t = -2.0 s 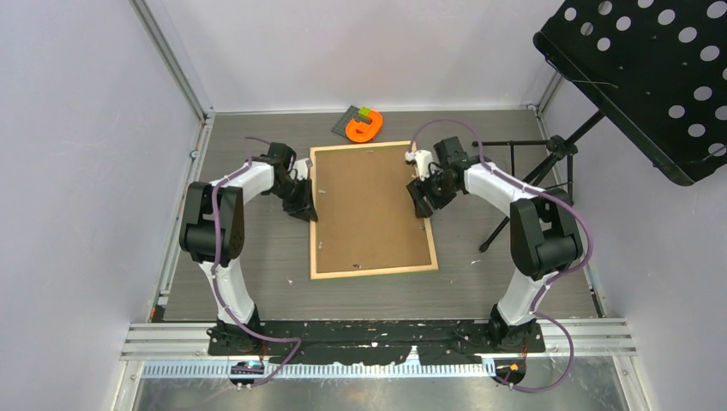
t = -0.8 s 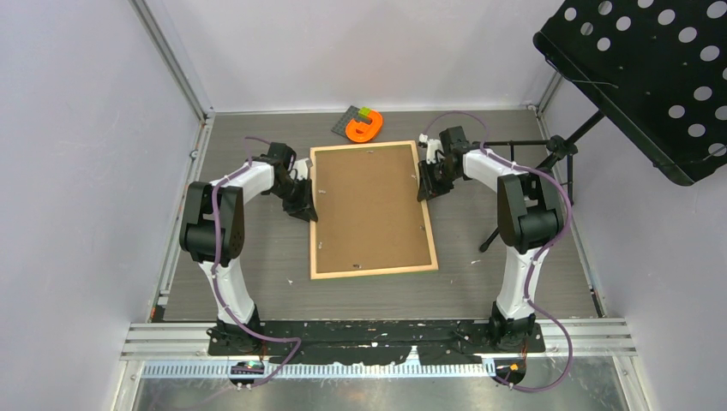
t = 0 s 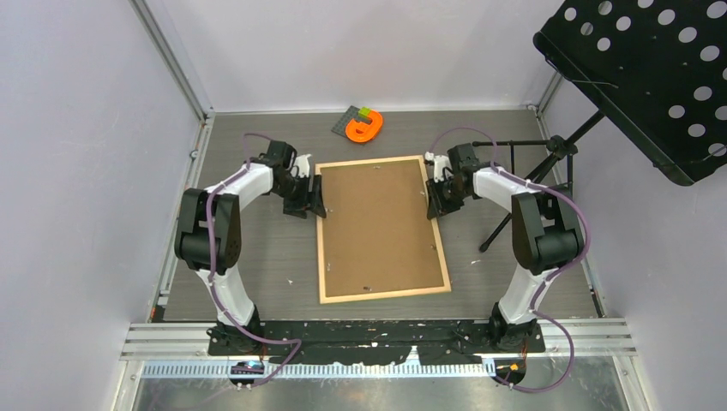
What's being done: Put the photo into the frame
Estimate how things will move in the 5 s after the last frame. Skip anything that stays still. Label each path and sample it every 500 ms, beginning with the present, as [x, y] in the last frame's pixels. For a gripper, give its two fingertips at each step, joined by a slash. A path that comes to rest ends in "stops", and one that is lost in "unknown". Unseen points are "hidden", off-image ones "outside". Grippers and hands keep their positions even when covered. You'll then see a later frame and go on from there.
robot's left gripper: [307, 216]/[325, 215] [307, 197]/[325, 197] [315, 212]/[333, 214] [316, 216]/[332, 218] [317, 213]/[333, 214] [317, 212]/[334, 213] [318, 213]/[334, 216] [321, 217]/[332, 219] [321, 217]/[330, 219] [321, 218]/[330, 220] [317, 223]/[330, 227]

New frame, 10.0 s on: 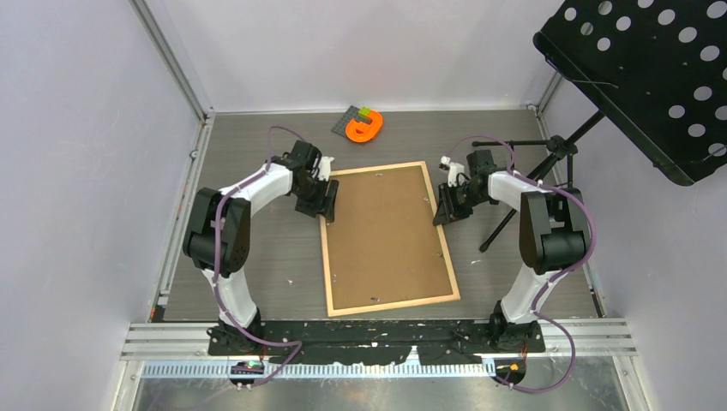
robot's left gripper: [317, 216]/[333, 219] [319, 221]/[330, 222] [322, 222]/[329, 223] [322, 222]/[329, 223] [322, 221]/[328, 222] [322, 221]/[327, 222] [322, 221]/[327, 222] [322, 220]/[328, 222] [324, 218]/[329, 220] [333, 212]/[335, 213] [328, 214]/[337, 220]

